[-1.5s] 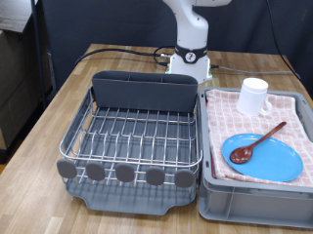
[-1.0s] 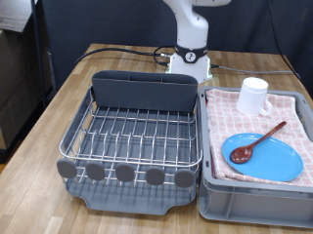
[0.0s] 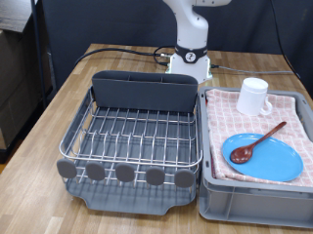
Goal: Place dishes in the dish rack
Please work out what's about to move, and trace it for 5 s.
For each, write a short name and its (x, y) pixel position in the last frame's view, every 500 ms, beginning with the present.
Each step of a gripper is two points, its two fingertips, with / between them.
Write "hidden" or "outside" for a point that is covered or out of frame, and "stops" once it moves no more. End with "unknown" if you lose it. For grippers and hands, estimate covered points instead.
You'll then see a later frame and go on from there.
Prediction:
gripper: outside outside outside/(303, 6) (263, 37)/(301, 49) (262, 74)/(298, 84) (257, 83)/(292, 95) (256, 99)/(290, 112) (251, 117)/(285, 129) (250, 127)/(283, 140) (251, 135)/(283, 148) (255, 139)/(280, 150)

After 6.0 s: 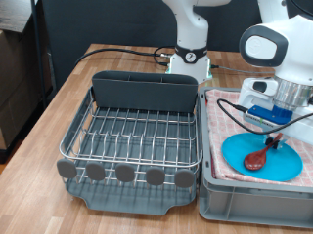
dark red wooden spoon: (265, 150) (267, 132) (266, 114) (246, 97) (224, 81) (214, 73) (208, 69) (203, 66) (197, 62) (191, 60) (183, 61)
gripper: (269, 145)/(272, 146) (273, 129)/(277, 131) (270, 108)/(274, 109) (254, 99)/(257, 101) (233, 82)/(235, 84) (222, 74)/(224, 76) (212, 69)/(213, 71) (200, 60)/(200, 62) (199, 60)/(199, 62) (197, 60)/(197, 62) (187, 60)/(187, 62)

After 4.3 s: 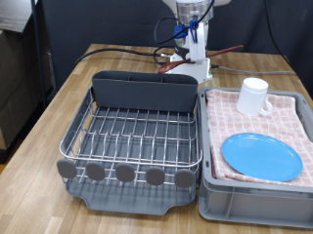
dark red wooden spoon: (194, 60) (187, 60) (174, 63) (169, 75) (167, 82) stops
gripper: (199, 60)/(199, 62) (192, 60)/(192, 61) (178, 63)/(178, 64) (168, 69)/(167, 71) (163, 68)/(162, 77) (168, 63)/(166, 77) (177, 49)/(175, 62) (179, 45)/(180, 57) (182, 45)/(193, 57) (199, 47)/(220, 60) (203, 49)/(227, 61)

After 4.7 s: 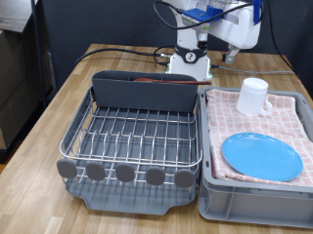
gripper: (202, 49)/(224, 62) (210, 49)/(236, 61) (225, 56)/(254, 66) (230, 73)/(262, 81) (232, 87)/(264, 94) (227, 101)/(260, 103) (225, 111)/(256, 114) (225, 120)/(254, 125) (227, 126)/(256, 131) (230, 133)/(260, 137) (233, 137)/(263, 141)

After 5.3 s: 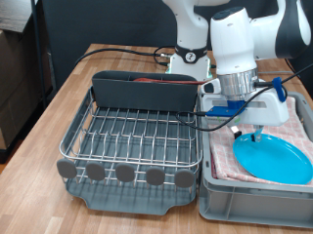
blue oval plate: (273, 159) (280, 159) (278, 158) (274, 152) (267, 136) (260, 118) (253, 100) (239, 98) (190, 85) (148, 74) (133, 72)
gripper: (239, 138)/(256, 140) (246, 140)/(248, 140) (244, 138)/(246, 138) (243, 127)/(244, 128) (238, 108)/(239, 108) (233, 88)/(233, 88) (232, 70)/(233, 70) (220, 66)/(221, 67) (178, 50)/(179, 51) (128, 40)/(129, 41) (119, 37)/(120, 37)

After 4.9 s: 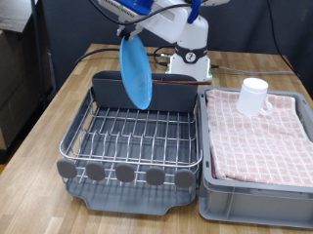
blue oval plate: (136, 72) (120, 73) (103, 75) (95, 86) (95, 98) (97, 104) (99, 109) (102, 114) (104, 115) (103, 121) (102, 123)
gripper: (122, 39)/(123, 39) (105, 27)/(106, 27) (89, 33)/(90, 34) (86, 52)/(86, 52) (86, 67)/(87, 67) (87, 72)/(88, 73) (90, 78)/(91, 79) (94, 83)/(94, 83) (96, 85)/(96, 85) (91, 82)/(102, 89) (87, 77)/(118, 92)

